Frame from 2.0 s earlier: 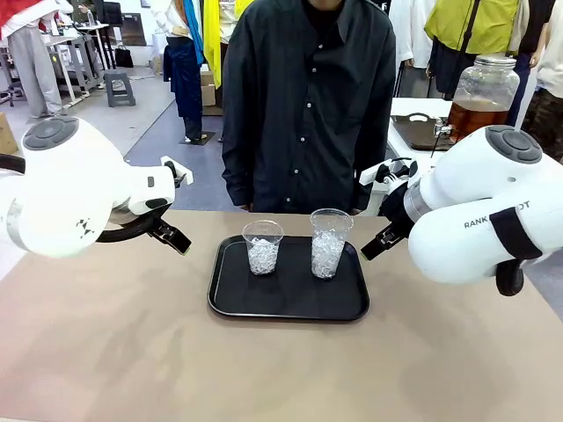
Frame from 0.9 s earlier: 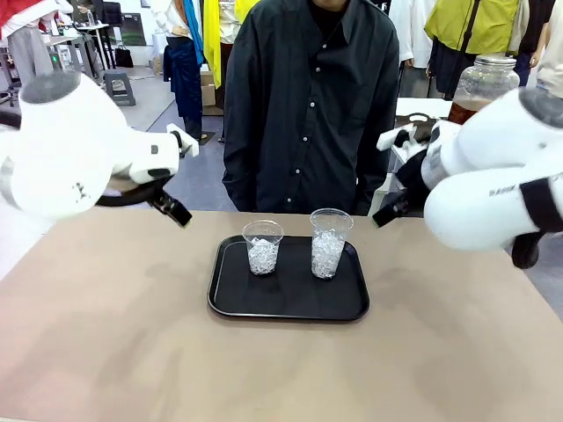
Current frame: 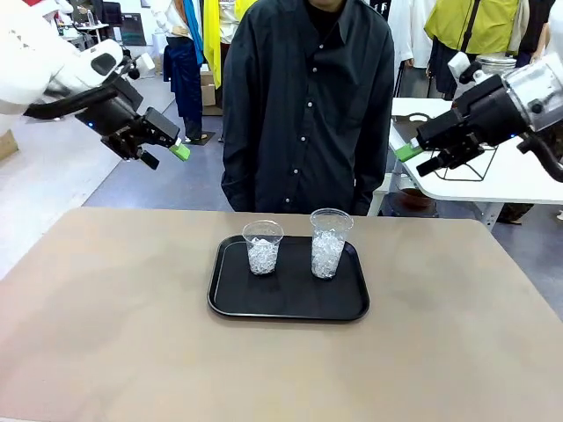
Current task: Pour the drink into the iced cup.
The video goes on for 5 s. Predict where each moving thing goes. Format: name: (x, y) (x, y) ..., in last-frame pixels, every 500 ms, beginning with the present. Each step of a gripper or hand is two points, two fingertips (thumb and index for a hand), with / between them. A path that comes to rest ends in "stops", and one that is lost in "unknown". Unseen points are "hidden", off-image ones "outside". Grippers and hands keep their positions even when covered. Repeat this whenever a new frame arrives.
hand on the right: outside outside (348, 212)/(352, 219) (349, 207)/(352, 216) (348, 210)/(353, 218) (347, 211)/(353, 218) (331, 207)/(332, 216) (312, 203)/(306, 213) (293, 198)/(280, 211) (287, 203)/(272, 219) (283, 203)/(268, 219)
robot's left gripper: (185, 156)/(158, 164) (185, 164)/(162, 179) (185, 163)/(162, 179) (170, 149)/(160, 178) (166, 168)/(164, 202) (164, 167)/(167, 204) stops
robot's right gripper: (418, 173)/(399, 157) (418, 186)/(405, 162) (422, 187)/(407, 163) (411, 195)/(407, 158) (412, 209)/(413, 170) (409, 214)/(411, 175) stops

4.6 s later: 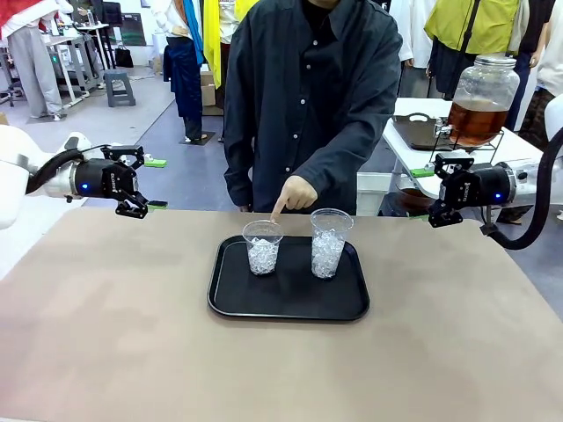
hand on the right: (286, 205)/(272, 221) (282, 203)/(267, 219) (282, 201)/(267, 217) (283, 205)/(270, 221) (283, 204)/(269, 220) (282, 204)/(269, 219) (281, 203)/(268, 219) (281, 204)/(268, 219) (281, 205)/(268, 221) (288, 202)/(274, 216) (309, 202)/(302, 213)
robot's left gripper: (165, 168)/(167, 205) (166, 171)/(169, 204) (164, 205)/(174, 220) (164, 207)/(173, 221) (177, 208)/(188, 211) (203, 225)/(207, 212) (205, 229)/(209, 215) (206, 233)/(211, 216) (218, 248)/(223, 223) (233, 255)/(237, 232) (239, 256)/(243, 233)

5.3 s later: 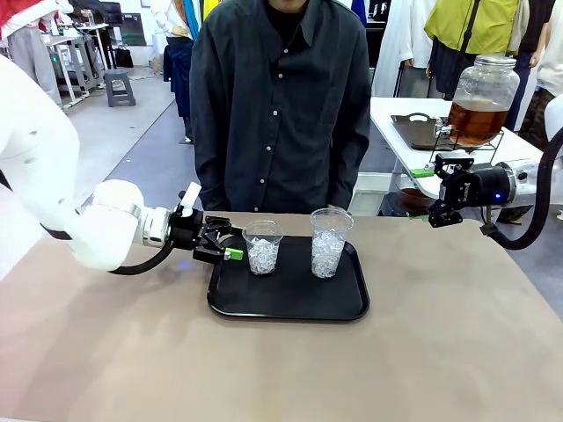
short clear plastic cup with ice: (263, 248) (263, 248) (264, 248) (266, 248) (267, 248) (268, 247) (264, 219) (261, 187) stops
hand on the right: (330, 207)/(336, 216) outside outside outside outside outside outside outside outside outside (271, 151)/(286, 163)
robot's left gripper: (242, 256)/(247, 234) (249, 258)/(254, 236) (256, 259)/(261, 237) (263, 261)/(268, 240) (267, 264)/(272, 245) (269, 262)/(273, 246) (268, 233)/(269, 218) (266, 197)/(264, 184) stops

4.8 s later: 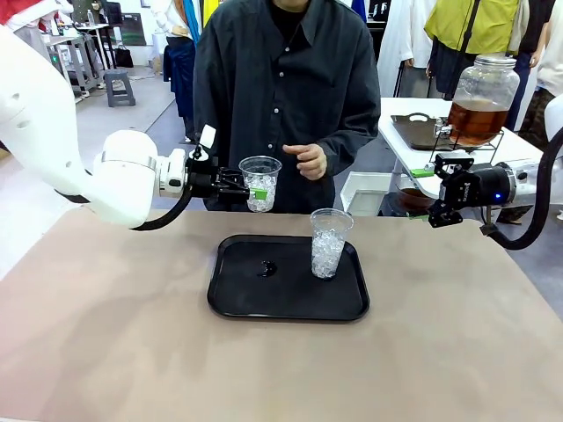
short clear plastic cup with ice: (260, 184) (259, 184) (259, 184) (259, 184) (259, 184) (259, 182) (261, 178) (265, 178) (267, 177) (273, 170) (290, 162)
hand on the right: (283, 148)/(297, 157) (253, 156)/(268, 171) (252, 162)/(257, 178) (251, 164)/(255, 178) (250, 164)/(254, 177) (249, 162)/(253, 174) (251, 158)/(257, 171) (254, 157)/(261, 170) (256, 156)/(263, 169) (264, 150)/(272, 163) (281, 143)/(290, 154)
robot's left gripper: (266, 196)/(264, 183) (266, 196)/(264, 183) (266, 196)/(264, 183) (266, 196)/(264, 183) (266, 196)/(264, 183) (265, 196)/(263, 182) (245, 197)/(244, 182) (209, 218)/(212, 199) (192, 230)/(196, 211) stops

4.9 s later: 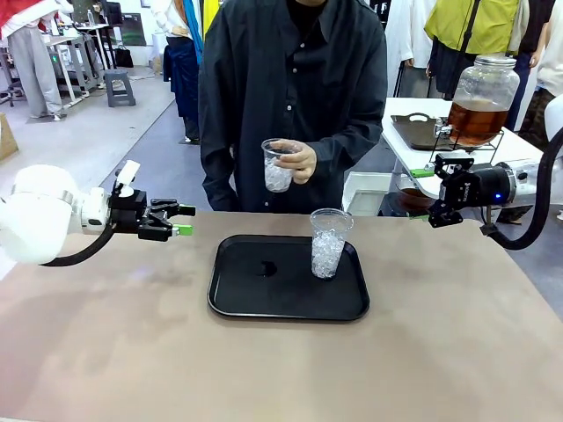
short clear plastic cup with ice: (279, 164) (334, 153) (393, 154) (420, 154) (428, 154) stops
hand on the left: outside outside (401, 154)/(398, 162) (430, 123)/(428, 118) (446, 110)/(448, 100) (449, 114)/(455, 105) (454, 118)/(460, 112) (454, 118)/(460, 112) (454, 118)/(460, 112) (454, 118)/(460, 112) (450, 113)/(455, 107)
hand on the right: (271, 145)/(279, 158) (322, 133)/(333, 136) (387, 136)/(405, 144) (415, 141)/(430, 140) (423, 144)/(436, 138) (424, 146)/(436, 141) (421, 148)/(435, 141) stops

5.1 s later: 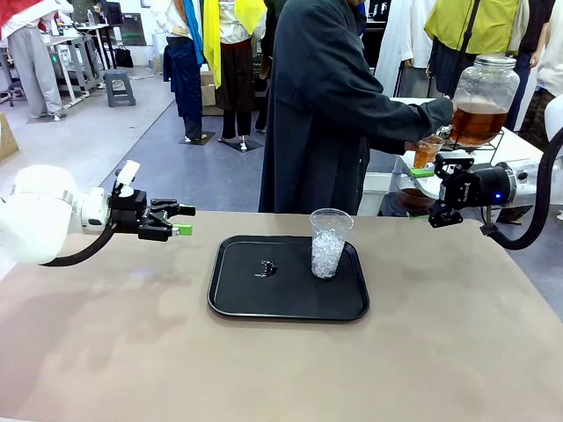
short clear plastic cup with ice: (426, 154) (425, 151) (411, 146) (416, 114) (428, 106) (425, 115) stops
hand on the left: (449, 113)/(454, 105) (442, 114)/(442, 105) (428, 114)/(426, 118) (382, 172)/(377, 179) (348, 209)/(342, 214) outside outside outside outside (267, 210)/(262, 216) (269, 199)/(273, 203)
hand on the right: (419, 147)/(434, 140) (417, 144)/(432, 137) (402, 139)/(419, 133) (414, 107)/(426, 101) (432, 100)/(437, 93) (430, 110)/(431, 103) (412, 97)/(405, 93) (371, 165)/(371, 161) (354, 190)/(357, 189) (345, 199)/(348, 202) (338, 207)/(341, 211)

